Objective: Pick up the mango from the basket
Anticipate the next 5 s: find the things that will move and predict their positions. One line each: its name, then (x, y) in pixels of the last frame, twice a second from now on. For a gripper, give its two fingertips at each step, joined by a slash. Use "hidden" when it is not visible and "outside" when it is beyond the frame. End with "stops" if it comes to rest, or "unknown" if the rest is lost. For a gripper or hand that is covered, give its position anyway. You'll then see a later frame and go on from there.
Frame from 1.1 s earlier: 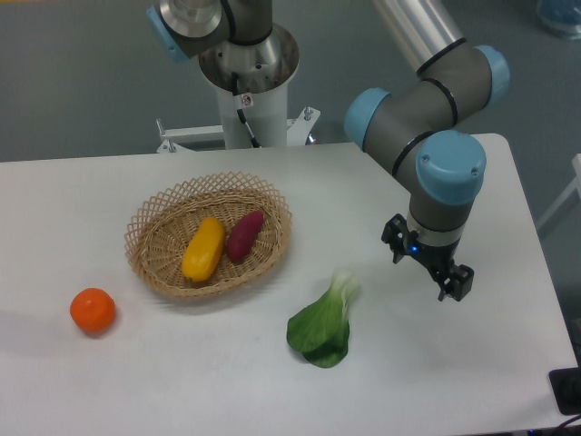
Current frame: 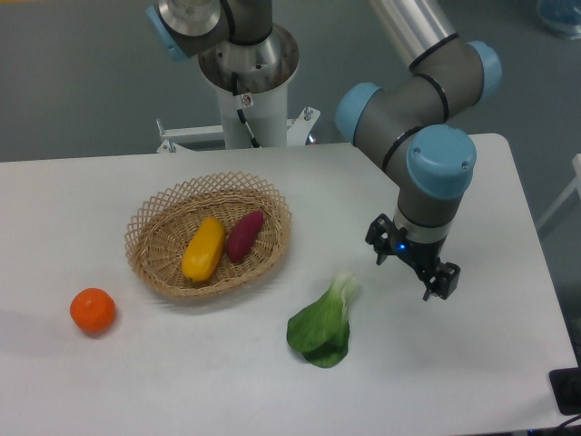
yellow mango: (203, 249) (203, 249) (203, 249) (203, 249) (203, 249) (203, 249) (203, 249) (205, 250) (210, 254) (222, 258) (282, 262)
gripper: (431, 295)/(387, 262) (384, 298)/(338, 270) (320, 284)/(275, 259) (254, 256)/(213, 228) (228, 259)/(185, 236) (223, 263)/(181, 242) (217, 260)/(175, 239) (208, 261)/(180, 249) (202, 260)/(186, 253) (224, 269)/(207, 263) (289, 274)/(271, 269)

